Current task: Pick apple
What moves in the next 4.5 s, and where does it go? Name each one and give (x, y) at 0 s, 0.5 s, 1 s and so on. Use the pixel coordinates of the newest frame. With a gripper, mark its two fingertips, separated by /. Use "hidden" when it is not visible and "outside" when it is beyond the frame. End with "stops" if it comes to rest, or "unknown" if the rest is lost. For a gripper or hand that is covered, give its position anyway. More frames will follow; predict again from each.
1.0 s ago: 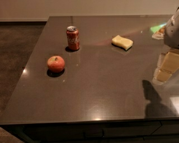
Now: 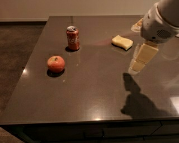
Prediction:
red apple: (56, 64) (56, 64) (56, 64) (56, 64) (56, 64) (56, 64) (56, 64) (57, 61) (58, 58) (60, 52)
robot gripper: (132, 73)/(132, 29) (108, 70)/(111, 30) (89, 71)/(94, 35) (73, 74)/(80, 41) (61, 78)/(67, 48) (56, 80)/(61, 52) (53, 79)/(58, 55) (55, 73)/(59, 53) (57, 68)/(60, 50) (58, 62)/(62, 44)

